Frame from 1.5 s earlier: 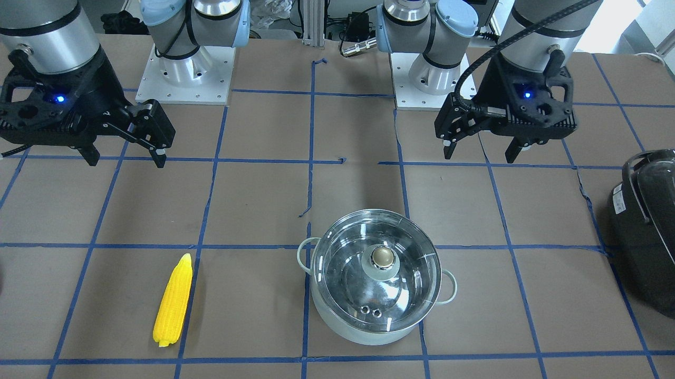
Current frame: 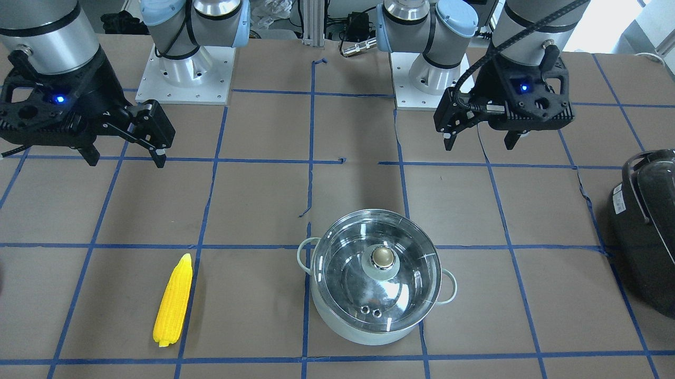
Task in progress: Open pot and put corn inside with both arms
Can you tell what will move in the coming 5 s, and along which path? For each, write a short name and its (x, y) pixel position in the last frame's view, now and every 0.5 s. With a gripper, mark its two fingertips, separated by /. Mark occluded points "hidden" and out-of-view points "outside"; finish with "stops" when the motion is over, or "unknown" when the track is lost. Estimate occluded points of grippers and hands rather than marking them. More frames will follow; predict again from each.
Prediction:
glass pot lid: (377, 270) (377, 270) (377, 270) (377, 270) (377, 270) (377, 270) (391, 266) (411, 261) (462, 264) (483, 272) (505, 280)
robot's left gripper: (505, 147)/(450, 148) (503, 163)/(448, 164) (456, 222)/(406, 223) (427, 252)/(376, 257) (408, 259)/(361, 264) (400, 262)/(364, 266) (390, 262)/(365, 264) (411, 253)/(385, 256) (505, 257)/(480, 260) (543, 276)/(520, 279) (533, 277)/(513, 280)
robot's right gripper: (161, 164)/(100, 162) (161, 164)/(100, 162) (161, 164)/(100, 162) (161, 164)/(100, 162) (161, 164)/(99, 162) (161, 164)/(99, 162) (160, 165)/(99, 164) (156, 185)/(96, 183) (155, 246)/(102, 242) (178, 290)/(133, 286) (190, 297)/(152, 294)

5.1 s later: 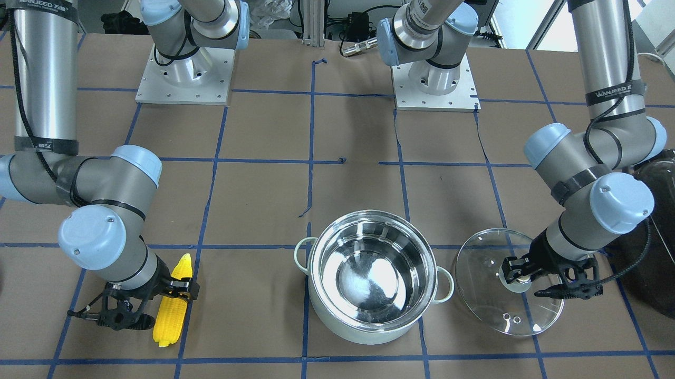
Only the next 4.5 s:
glass pot lid: (510, 282) (505, 279) (501, 277) stops
yellow corn cob: (174, 301) (171, 302) (185, 298) (252, 277) (319, 257) (350, 254) (356, 265) (363, 275) stops
robot's left gripper: (528, 278)/(508, 280) (518, 275)/(498, 277) (517, 273)/(497, 275) (520, 271)/(494, 274) (529, 257)/(496, 259) (555, 213)/(515, 215) (561, 197)/(519, 198) (564, 183)/(518, 184) (521, 165)/(471, 164) (472, 153)/(416, 150)
robot's right gripper: (191, 298)/(154, 294) (189, 298)/(162, 296) (184, 301)/(169, 300) (245, 285)/(228, 285) (327, 246)/(310, 246) (371, 241)/(355, 241) (380, 249)/(355, 248) (362, 225)/(316, 225) (260, 199)/(208, 199) (198, 169)/(141, 169)

